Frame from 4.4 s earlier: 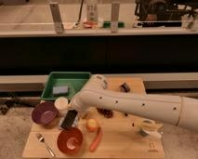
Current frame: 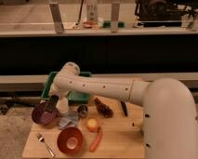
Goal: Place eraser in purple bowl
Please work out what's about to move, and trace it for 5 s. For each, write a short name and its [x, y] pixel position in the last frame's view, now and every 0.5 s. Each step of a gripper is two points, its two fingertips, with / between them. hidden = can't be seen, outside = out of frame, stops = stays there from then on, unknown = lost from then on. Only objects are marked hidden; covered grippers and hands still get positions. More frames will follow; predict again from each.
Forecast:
black rectangular eraser: [52, 104] [52, 104] [51, 103] [50, 104] [47, 105] [44, 108] [45, 110] [46, 112] stops
robot's right gripper: [55, 95]/[53, 94] [55, 95]/[53, 94] [55, 95]/[52, 94] [59, 97]/[44, 92] [60, 98]/[39, 92] stops

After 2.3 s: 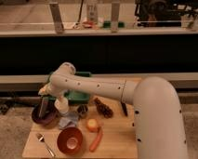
black rectangular eraser: [44, 107] [45, 109] [46, 111] stops

